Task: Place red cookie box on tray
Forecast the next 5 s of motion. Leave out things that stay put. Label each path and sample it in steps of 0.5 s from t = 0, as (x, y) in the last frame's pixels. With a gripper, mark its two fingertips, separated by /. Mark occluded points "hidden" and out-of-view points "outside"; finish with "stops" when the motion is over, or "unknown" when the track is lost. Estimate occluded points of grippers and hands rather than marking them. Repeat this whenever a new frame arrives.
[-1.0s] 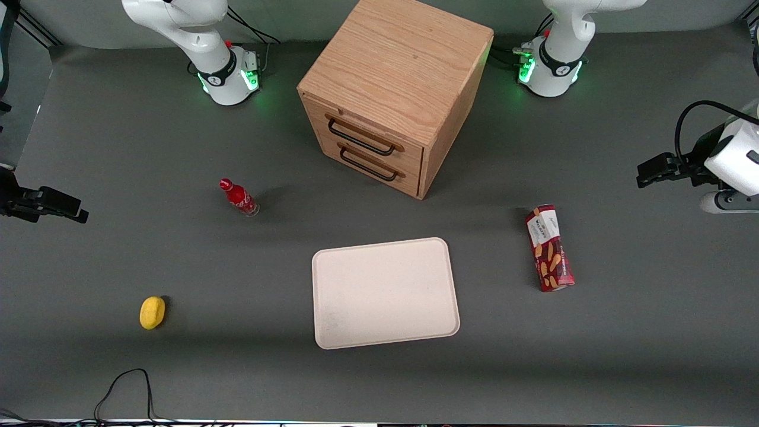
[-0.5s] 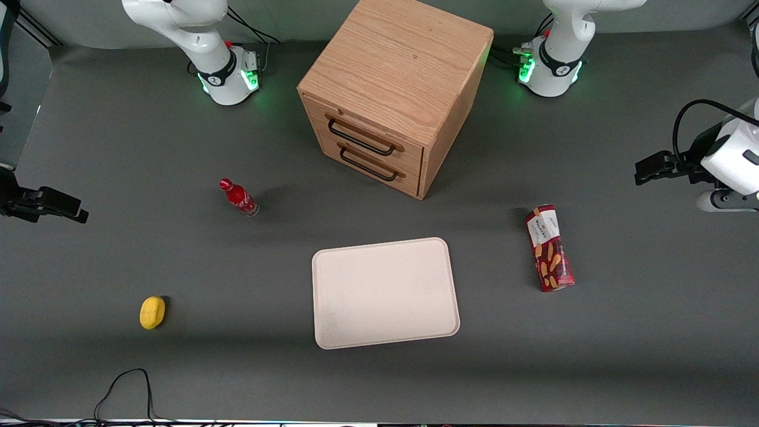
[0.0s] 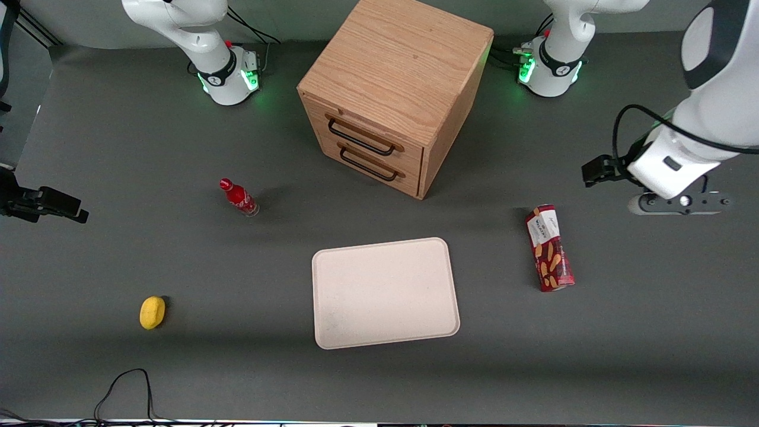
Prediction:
red cookie box: (550, 248) (550, 248) (550, 248) (550, 248) (550, 248) (553, 249) (575, 236) (589, 226) (562, 234) (519, 243) (454, 259)
gripper: (587, 183)/(635, 182) (578, 208)/(621, 206) (549, 226)/(586, 224) (538, 239)/(572, 236) (541, 242)/(565, 241) (551, 243)/(553, 243) (560, 245)/(561, 244) (613, 201)/(614, 200) (619, 196)/(621, 196) (509, 242)/(510, 242) (452, 246)/(453, 246)

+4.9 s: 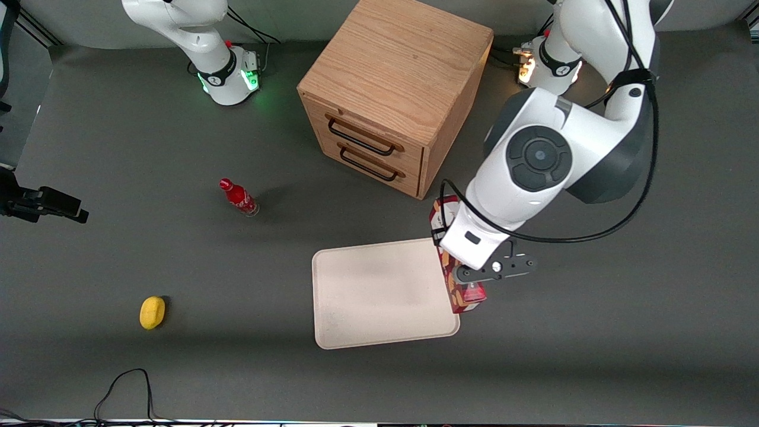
red cookie box: (458, 254) (446, 273) (442, 280) stops
gripper: (455, 246)/(456, 246) (444, 269)/(445, 269) (438, 275)/(439, 275) (434, 278)/(445, 277) (435, 262)/(472, 259) (484, 211)/(532, 204) (574, 205)/(621, 200) (631, 193)/(680, 189) stops

